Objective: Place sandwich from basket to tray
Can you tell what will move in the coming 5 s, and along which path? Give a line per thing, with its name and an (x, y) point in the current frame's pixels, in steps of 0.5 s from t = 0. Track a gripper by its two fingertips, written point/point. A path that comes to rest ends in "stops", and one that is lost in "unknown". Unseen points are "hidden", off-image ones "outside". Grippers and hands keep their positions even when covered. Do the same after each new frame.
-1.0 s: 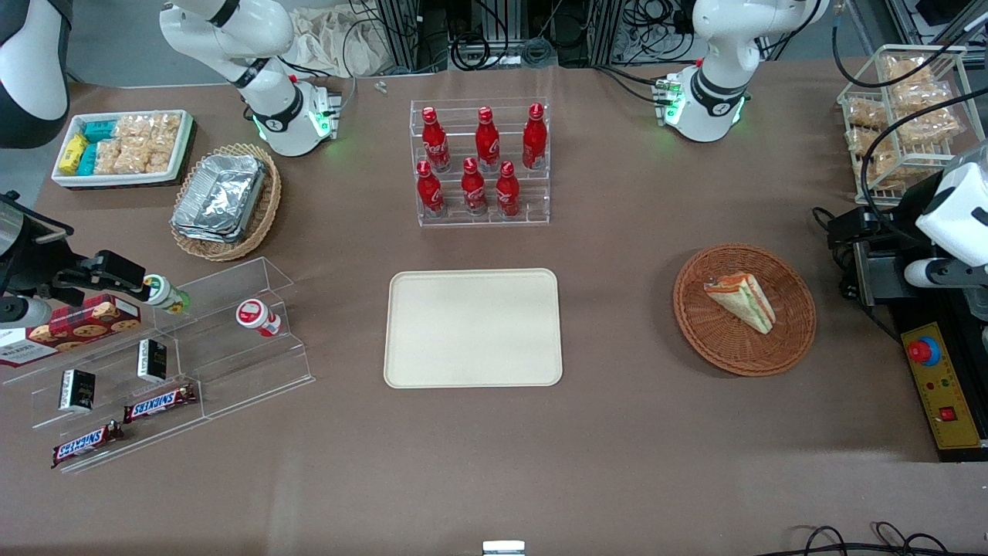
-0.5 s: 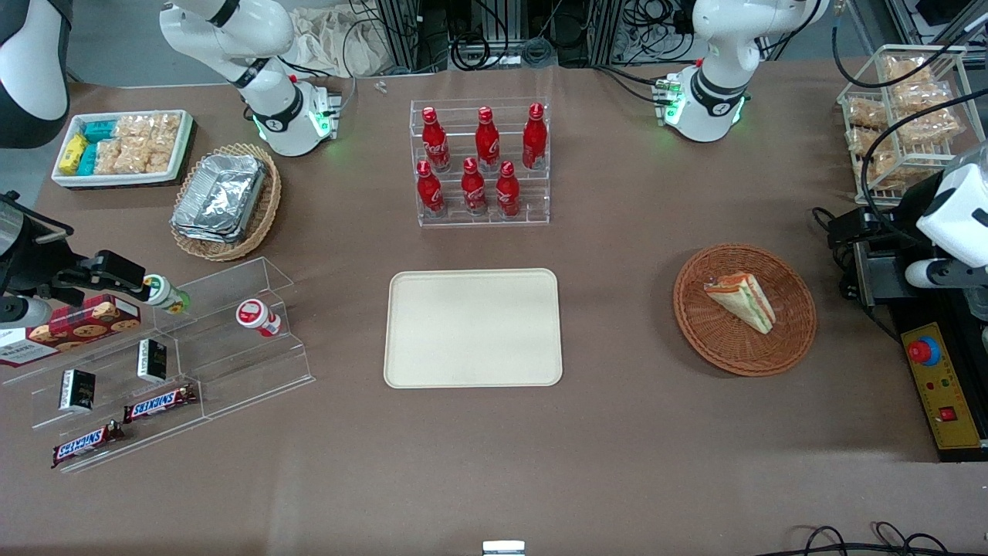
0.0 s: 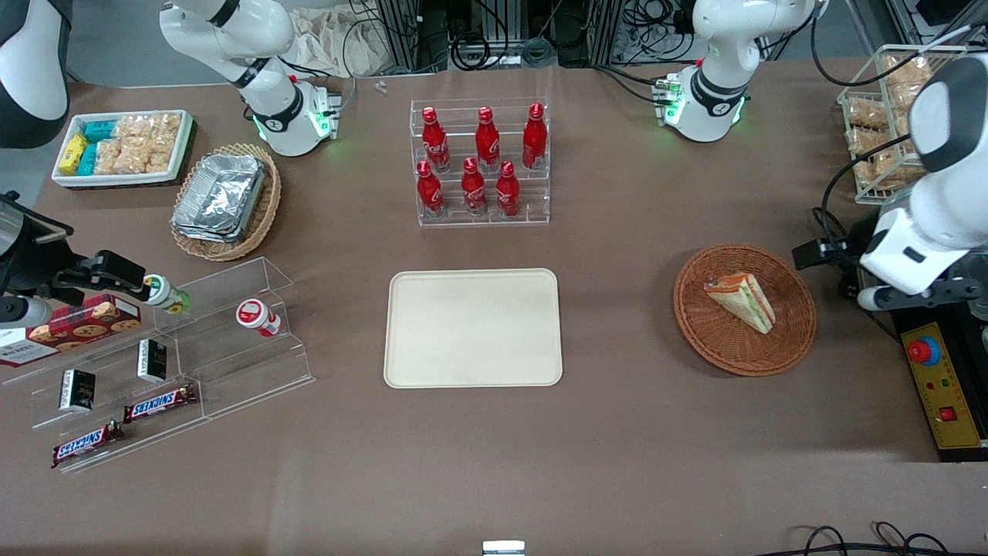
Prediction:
triangular wrapped sandwich: (743, 300) (743, 300) (743, 300) (743, 300) (743, 300) (746, 296) (760, 282) (773, 267) (698, 259) (621, 279) (563, 304)
gripper: (797, 266)/(852, 259) (768, 284)/(808, 262) (748, 294)/(778, 267) (745, 306)/(772, 277) (738, 310)/(763, 282) (736, 305)/(748, 290) (748, 285)/(754, 279) (776, 268)/(782, 263) (696, 250)/(705, 247) (609, 254)/(618, 254) (552, 284)/(559, 284)

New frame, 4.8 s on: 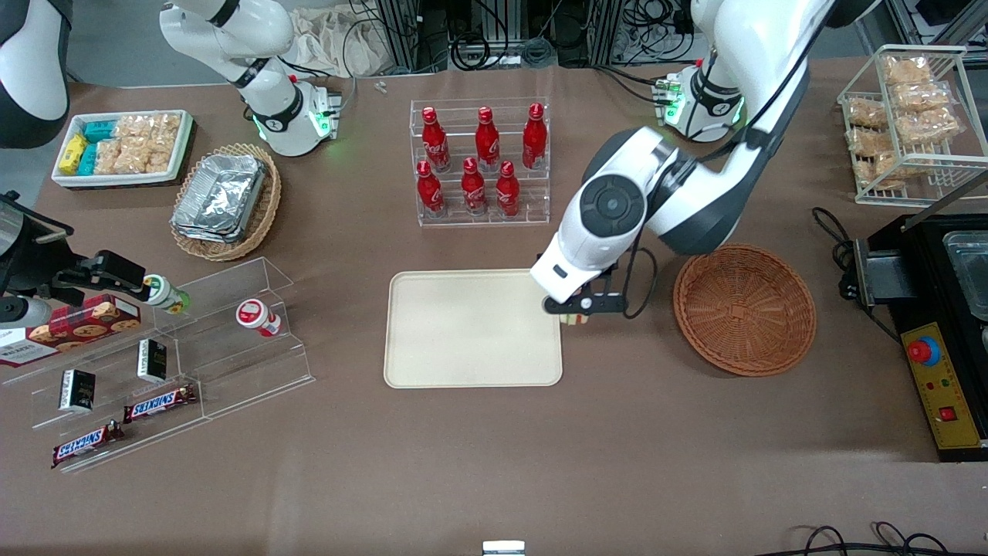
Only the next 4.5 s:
triangular wrapped sandwich: (574, 297) (545, 315) (536, 321) stops
gripper: (565, 275)/(573, 275) (538, 303)/(544, 303) (531, 313)/(537, 313) (519, 318)/(548, 316) (581, 303)/(630, 298) (713, 284)/(770, 286) (786, 271)/(847, 267) (816, 281)/(877, 274) (828, 289)/(889, 280) (835, 295)/(895, 286)

